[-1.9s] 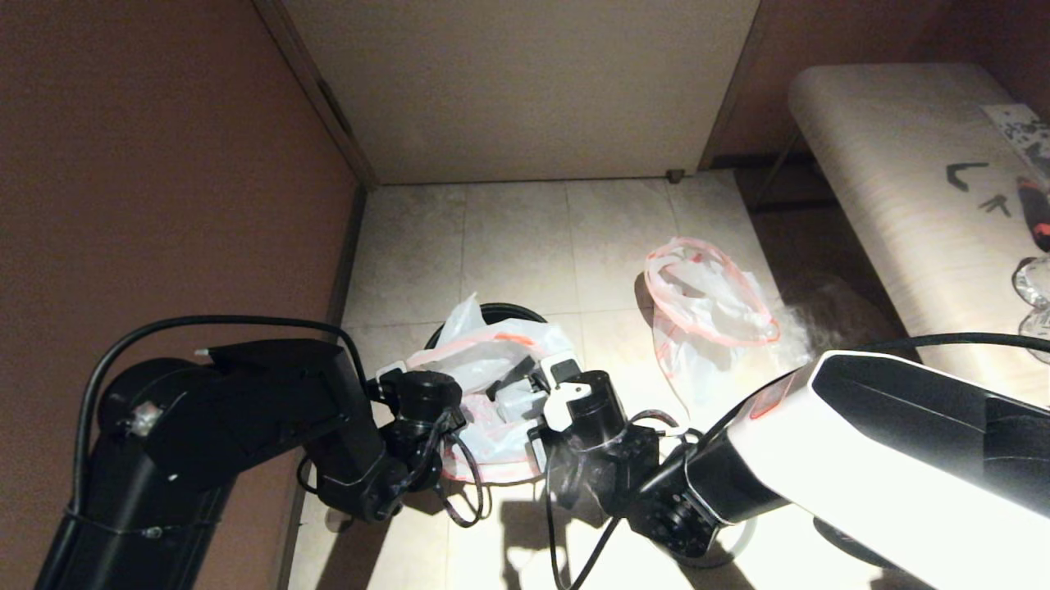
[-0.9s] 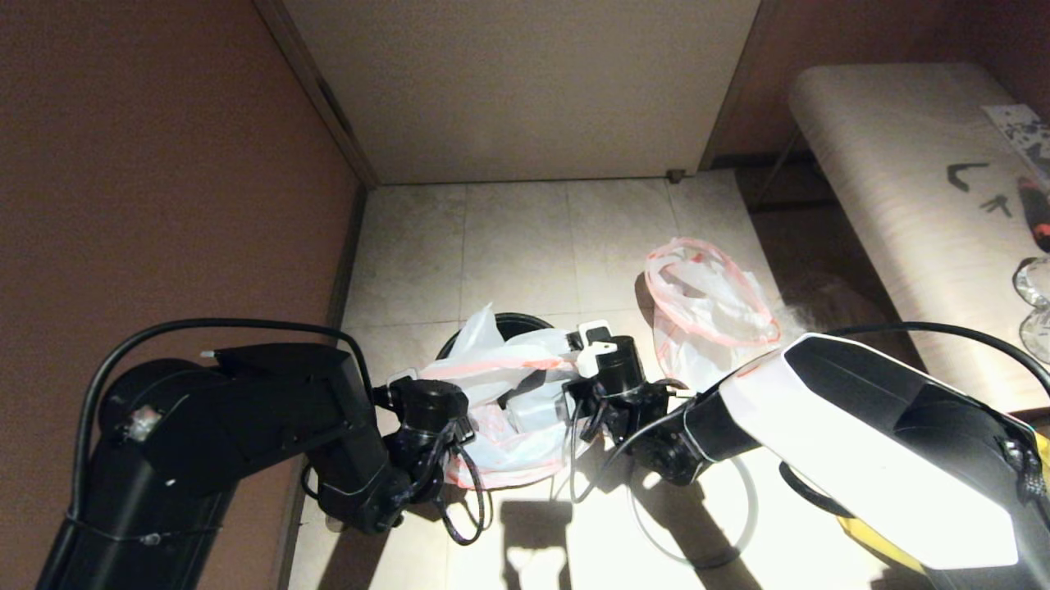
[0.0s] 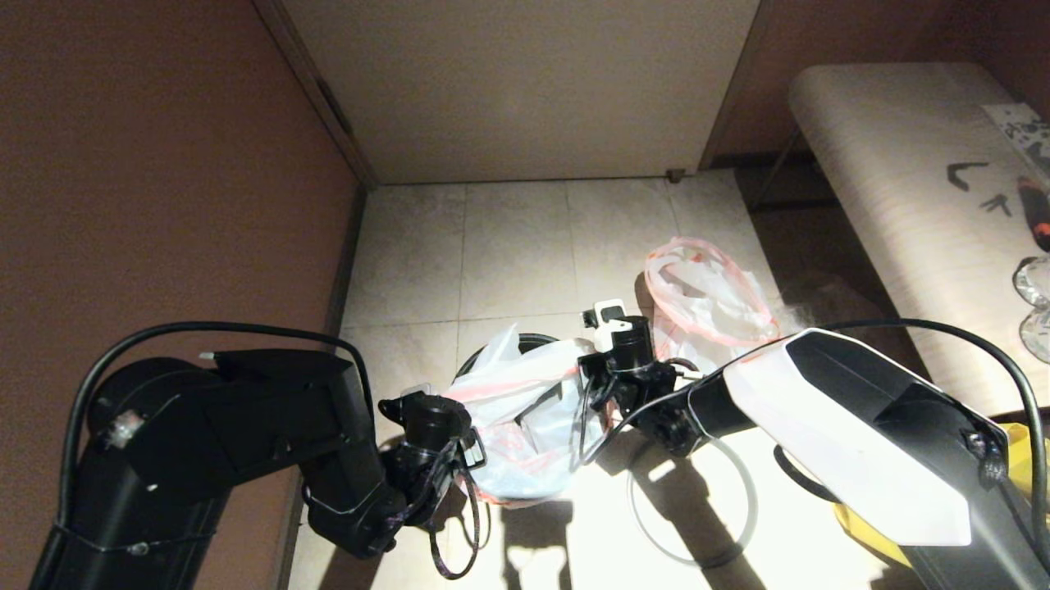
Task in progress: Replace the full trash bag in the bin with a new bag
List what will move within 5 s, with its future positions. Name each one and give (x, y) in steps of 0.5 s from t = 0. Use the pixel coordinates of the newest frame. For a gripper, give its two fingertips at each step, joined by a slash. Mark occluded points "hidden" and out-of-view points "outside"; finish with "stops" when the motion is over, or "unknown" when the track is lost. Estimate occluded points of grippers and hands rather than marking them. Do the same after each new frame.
white trash bag with red drawstring: (520, 420) (535, 436) (545, 455) (549, 468) (552, 475) (547, 466) (537, 449) (517, 415) (513, 406) stops
black round trash bin: (523, 420) (536, 437) (545, 456) (549, 468) (552, 475) (547, 468) (537, 453) (520, 421) (517, 415) stops
robot's left gripper: (454, 441)/(461, 439) (461, 450)/(468, 449) (468, 461)/(475, 459) (473, 464)/(479, 464) (478, 470)/(485, 470) (472, 463)/(478, 463) (462, 449)/(468, 448) (447, 424)/(453, 422) (440, 417)/(446, 415) stops
robot's right gripper: (604, 346)/(605, 346) (609, 342)/(610, 342) (584, 353)/(585, 353) (561, 363)/(563, 363) (555, 373)/(556, 373) (584, 355)/(585, 355) (613, 355)/(615, 355) (609, 354)/(610, 353) (594, 357)/(595, 356) (573, 364)/(575, 364) (588, 355)/(589, 355)

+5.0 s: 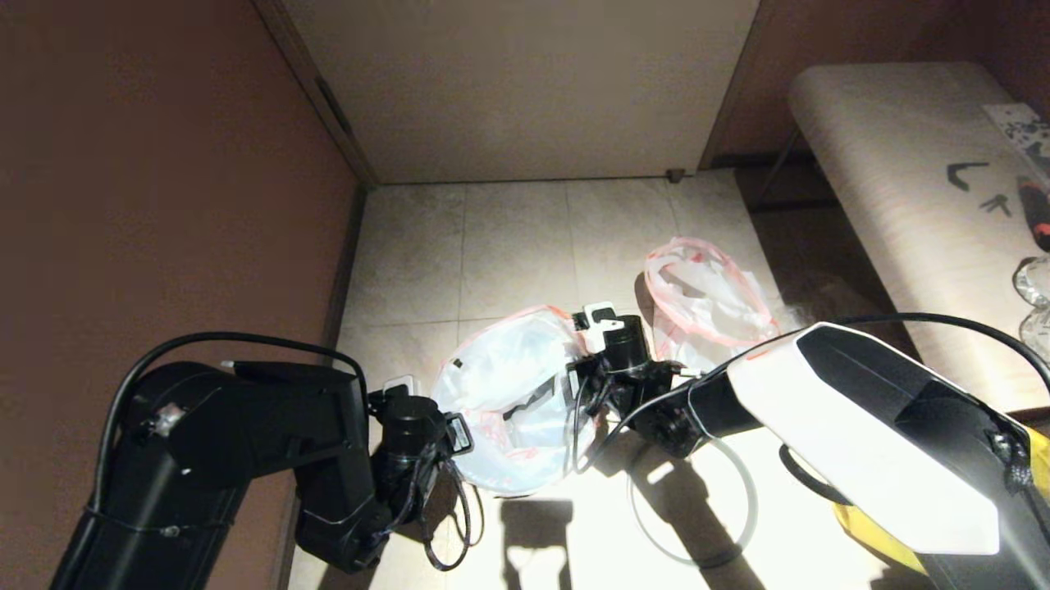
white trash bag with red drawstring: (514, 402) (515, 405) (517, 412) (520, 413) (520, 415) stops
robot's left gripper: (441, 418)/(447, 416) (440, 418)/(447, 416) (440, 421)/(447, 419) (444, 426)/(450, 424) (447, 429)/(454, 427) (450, 430)/(456, 429) (451, 431)/(457, 430) (452, 433)/(458, 432) (451, 433)/(457, 432) (431, 436)/(466, 430) (392, 444)/(450, 439)
robot's right gripper: (588, 355)/(589, 355) (596, 372)/(597, 371) (607, 394)/(608, 394) (613, 363)/(614, 363) (598, 328)/(599, 327) (568, 328)/(569, 328) (562, 334)/(563, 334) (583, 336)/(584, 335) (590, 339)/(591, 339) (638, 344)/(639, 344) (659, 347)/(660, 347)

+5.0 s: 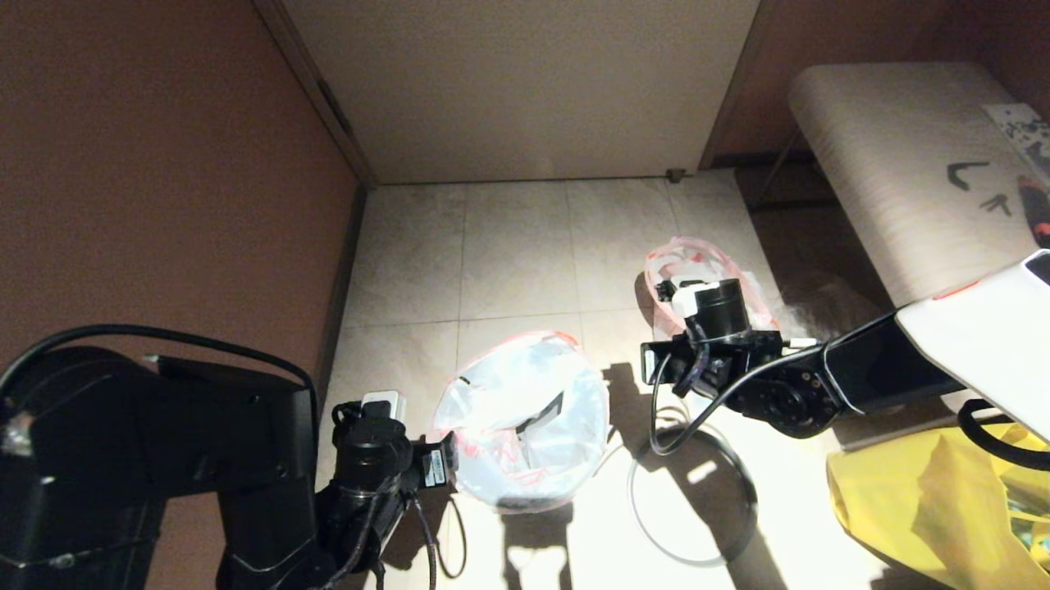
robot's left gripper: (392, 444)/(450, 439) (447, 435)/(486, 439) (510, 410)/(511, 411) (523, 406)/(525, 406) (522, 411)/(522, 411) (517, 413)/(518, 413) (493, 370)/(494, 370) (484, 323)/(485, 322) (494, 335)/(495, 335) (493, 342)/(494, 342) (494, 347)/(495, 347)
robot's right gripper: (659, 347)/(660, 347) (666, 338)/(667, 338) (668, 327)/(669, 327) (673, 331)/(674, 331) (670, 339)/(671, 339) (669, 340)/(670, 340) (679, 345)/(681, 345) (680, 351)/(681, 351) (678, 356)/(679, 356) (676, 361)/(677, 361) (677, 366)/(678, 366)

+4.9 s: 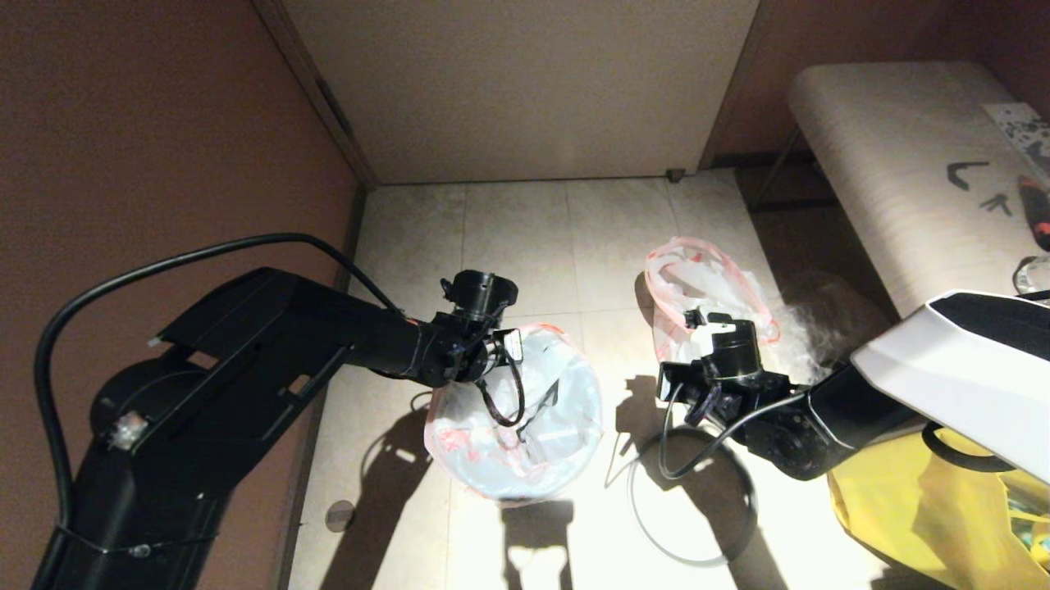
robot's left gripper: (494, 347)/(495, 347) (491, 333)/(492, 333) (492, 335)/(494, 335) (519, 335)/(520, 335) (528, 335)/(529, 335) (525, 335)/(526, 334) (507, 340)/(508, 340) (497, 322)/(498, 322) (506, 284)/(507, 284) (519, 264)/(520, 264) (509, 246)/(511, 245)
robot's right gripper: (677, 365)/(678, 365) (676, 368)/(678, 368) (677, 371)/(678, 371) (678, 373)/(679, 373) (679, 365)/(680, 365) (681, 364)/(683, 364) (683, 359)/(684, 359) (704, 374)/(705, 374) (744, 421)/(745, 421) (746, 450)/(748, 450) (729, 456)/(758, 445)

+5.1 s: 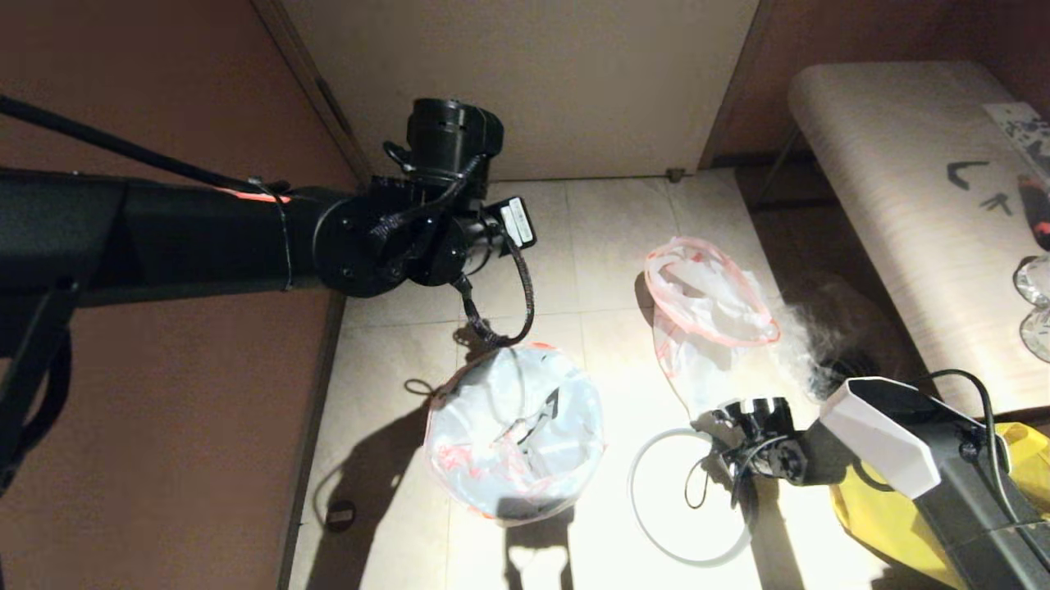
gray plastic bin ring: (692, 497) (688, 499) (692, 494) (694, 494) (694, 495) (695, 496) (696, 497) (703, 500) (715, 496) (733, 477) (754, 435)
robot's left gripper: (500, 234)/(501, 234) (475, 200)/(476, 199) (464, 179)/(465, 179) (466, 175)/(468, 174) (468, 174)/(470, 174) (469, 176)/(471, 175) (455, 160)/(456, 160) (449, 153)/(450, 152) (447, 150)/(448, 149) (437, 133)/(439, 132) (430, 116)/(431, 115)
robot's right gripper: (726, 458)/(758, 445) (742, 463)/(743, 463) (751, 463)/(752, 462) (761, 464)/(762, 463) (741, 460)/(768, 449) (740, 465)/(760, 457) (754, 473)/(755, 472) (763, 474)/(765, 473) (781, 470)/(783, 469) (803, 460)/(805, 459) (847, 420)/(849, 419)

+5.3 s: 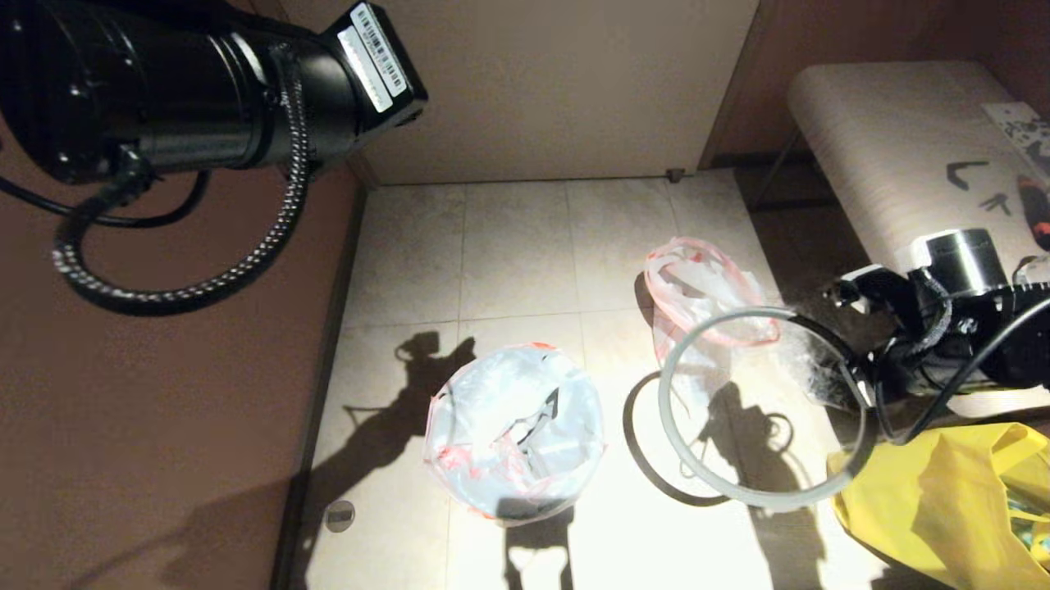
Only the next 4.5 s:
gray plastic bin ring: (768, 406) (609, 373) (522, 398) (497, 426) (503, 424) (509, 423) (512, 419) (513, 413) (509, 420) (504, 427)
robot's left gripper: (413, 109)/(415, 108) (361, 78)/(362, 77) (325, 60)/(327, 59) (323, 61)/(324, 60) (309, 48)/(311, 46) (305, 45)/(306, 43) (310, 48)/(311, 46) stops
robot's right gripper: (858, 368)/(861, 367) (701, 319)/(703, 318) (575, 363)/(577, 362) (575, 378)/(577, 377) (588, 385)/(590, 384) (578, 367)/(580, 366) (581, 368)/(583, 367) (587, 359)/(588, 358) (582, 373)/(584, 372) (580, 377)/(582, 376)

